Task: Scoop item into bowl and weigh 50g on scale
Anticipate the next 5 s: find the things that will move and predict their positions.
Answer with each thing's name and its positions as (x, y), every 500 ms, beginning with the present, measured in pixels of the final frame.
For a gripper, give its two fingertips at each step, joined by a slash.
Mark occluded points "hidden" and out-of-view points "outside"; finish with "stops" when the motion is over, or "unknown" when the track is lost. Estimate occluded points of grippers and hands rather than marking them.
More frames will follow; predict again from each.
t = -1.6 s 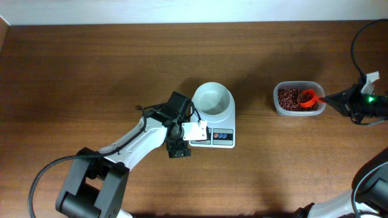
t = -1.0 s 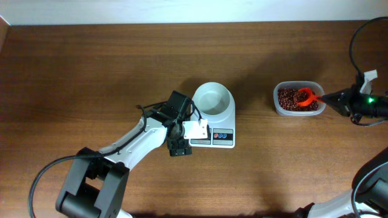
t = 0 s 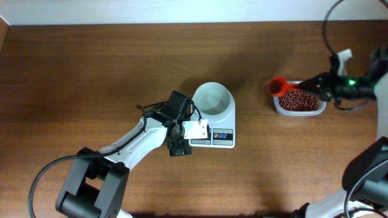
red measuring scoop: (285, 87) hidden hidden (219, 85) (313, 90) (305, 101) (312, 102) (312, 95) (282, 86) (252, 87) (228, 90)
robot's right gripper: (299, 86)/(299, 86) (241, 87)/(241, 87) (231, 81)/(231, 80) (225, 81)/(225, 81) (319, 85)/(319, 85) (304, 100)/(304, 100) (316, 103)/(316, 103) (322, 101)/(322, 101) (300, 89)/(300, 89) (245, 92)/(245, 92) (242, 94)/(242, 94)

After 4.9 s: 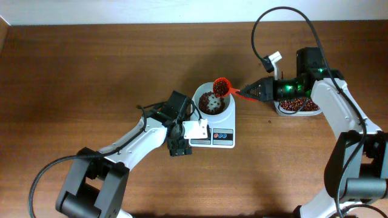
red measuring scoop: (229, 90) (225, 90) (221, 90) (224, 89) (226, 88) (226, 89) (226, 89) (230, 87) (256, 93) (287, 100) (304, 98)
robot's right gripper: (242, 92)/(243, 92) (236, 92)/(236, 92) (226, 95)/(226, 95) (228, 89)/(228, 89) (232, 86)/(232, 86) (233, 88)/(233, 88) (232, 87)/(232, 87) (233, 87)/(233, 87) (312, 85)/(313, 85) (301, 103)/(301, 103) (313, 95)/(313, 95)

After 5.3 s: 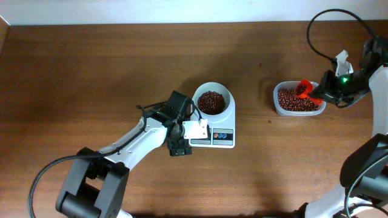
red measuring scoop: (309, 93) (289, 75) (256, 81) (224, 88) (225, 88) (228, 90) (227, 89) (240, 86) (252, 84) (246, 84) (217, 92)
robot's right gripper: (312, 95)/(312, 95) (296, 80)/(296, 80) (241, 90)/(241, 90) (233, 91)/(233, 91) (233, 90)/(233, 90) (237, 92)/(237, 92) (232, 92)/(232, 92) (268, 82)/(268, 82) (314, 99)/(314, 99) (245, 86)/(245, 86) (226, 92)/(226, 92)

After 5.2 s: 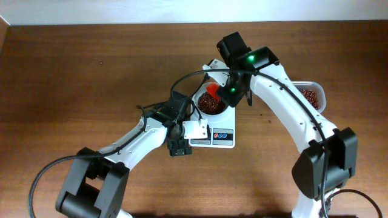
red measuring scoop: (218, 94) (217, 104) (218, 98) (221, 94) (227, 93) (227, 92) (226, 89) (226, 87) (225, 86) (241, 79) (272, 76)
robot's right gripper: (227, 96)/(227, 96) (224, 107)/(224, 107) (224, 103)/(224, 103) (233, 95)/(233, 95) (240, 88)/(240, 88) (233, 93)/(233, 93) (233, 90)/(233, 90) (232, 88)/(232, 88) (232, 88)/(232, 88) (243, 81)/(244, 81) (305, 80)/(305, 80)

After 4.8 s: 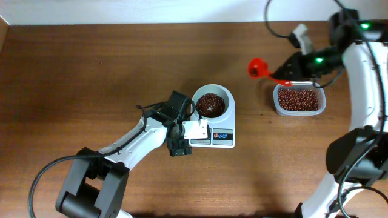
red measuring scoop: (266, 71) (281, 84) (297, 96) (309, 103) (315, 101) stops
robot's right gripper: (277, 75)/(277, 75) (318, 99)/(318, 99) (306, 106)/(308, 106) (301, 108)/(301, 108) (327, 106)/(328, 107) (279, 90)/(303, 96) (274, 90)/(299, 94) (274, 90)/(299, 94) (297, 76)/(331, 74) (321, 139)/(371, 130) (295, 135)/(338, 124)

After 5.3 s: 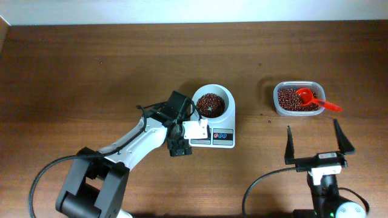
robot's left gripper: (185, 123)/(187, 150) (185, 124)/(187, 150) (185, 124)/(187, 150) (183, 118)/(187, 146) (179, 116)/(185, 147) (170, 141)/(184, 166) (126, 128)/(155, 141) (89, 140)/(120, 129) stops
robot's right gripper: (291, 126)/(333, 119) (275, 135)/(308, 127) stops

